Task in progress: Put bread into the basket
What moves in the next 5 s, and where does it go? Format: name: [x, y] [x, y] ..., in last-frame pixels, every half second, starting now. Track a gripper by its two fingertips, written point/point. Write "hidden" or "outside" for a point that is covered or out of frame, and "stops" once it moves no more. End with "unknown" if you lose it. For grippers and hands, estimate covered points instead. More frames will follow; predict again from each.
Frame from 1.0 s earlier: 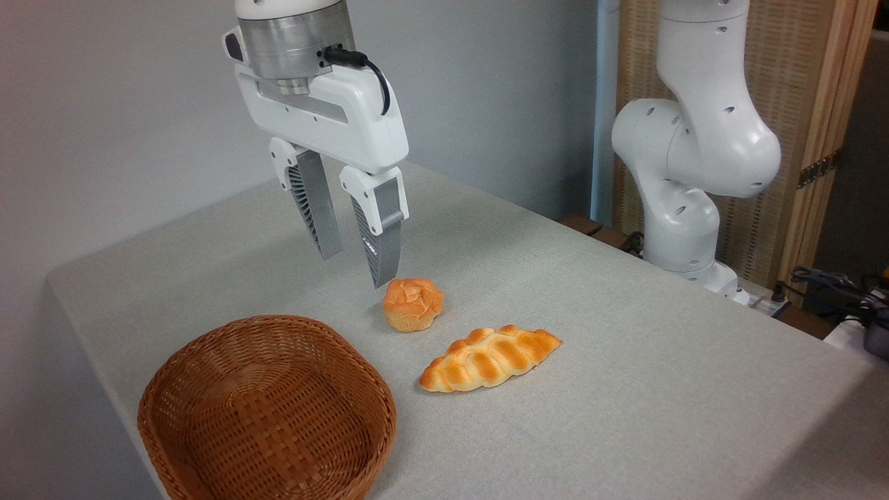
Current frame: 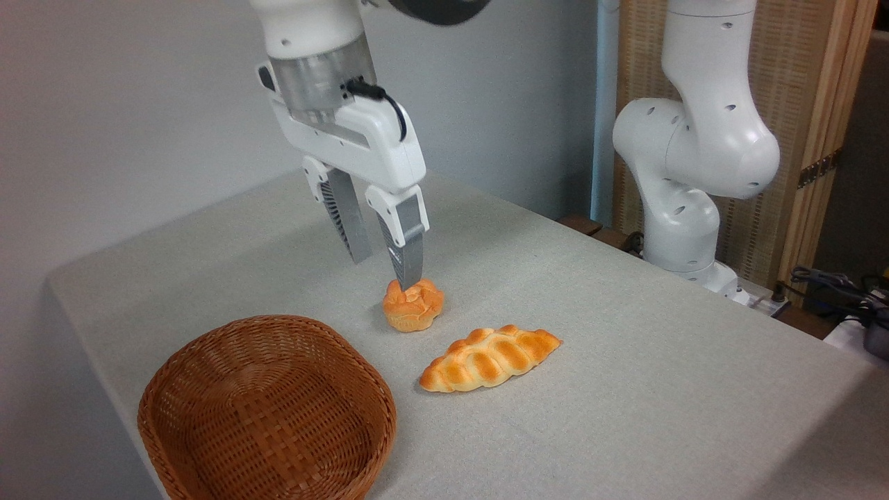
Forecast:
round bread roll: [413, 304] [413, 304] [413, 304] [413, 302] [414, 300] [406, 294] [392, 287] [379, 279] [318, 283] [266, 331] [264, 376]
robot gripper: [363, 260]/[411, 286] [392, 275]/[426, 303] [390, 279]/[422, 307] [393, 281]/[423, 309] [399, 283]/[429, 311] [395, 280]/[421, 304] [384, 274]/[403, 292] [373, 268]/[386, 280] [311, 268]/[326, 282] [260, 316]/[275, 331] [247, 321]/[263, 344]

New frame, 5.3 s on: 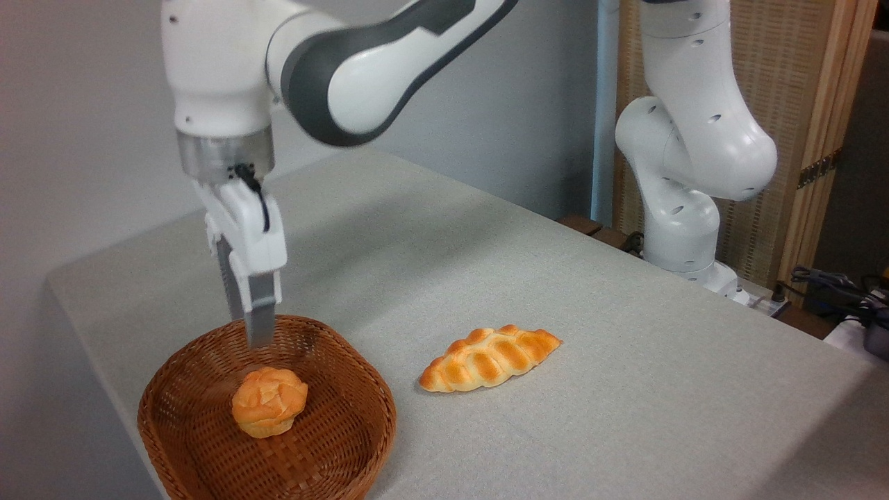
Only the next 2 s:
robot gripper: [243, 317]/[261, 344] [321, 240]/[362, 273] [335, 224]/[385, 257] [331, 232]/[382, 265] [333, 235]/[381, 267]

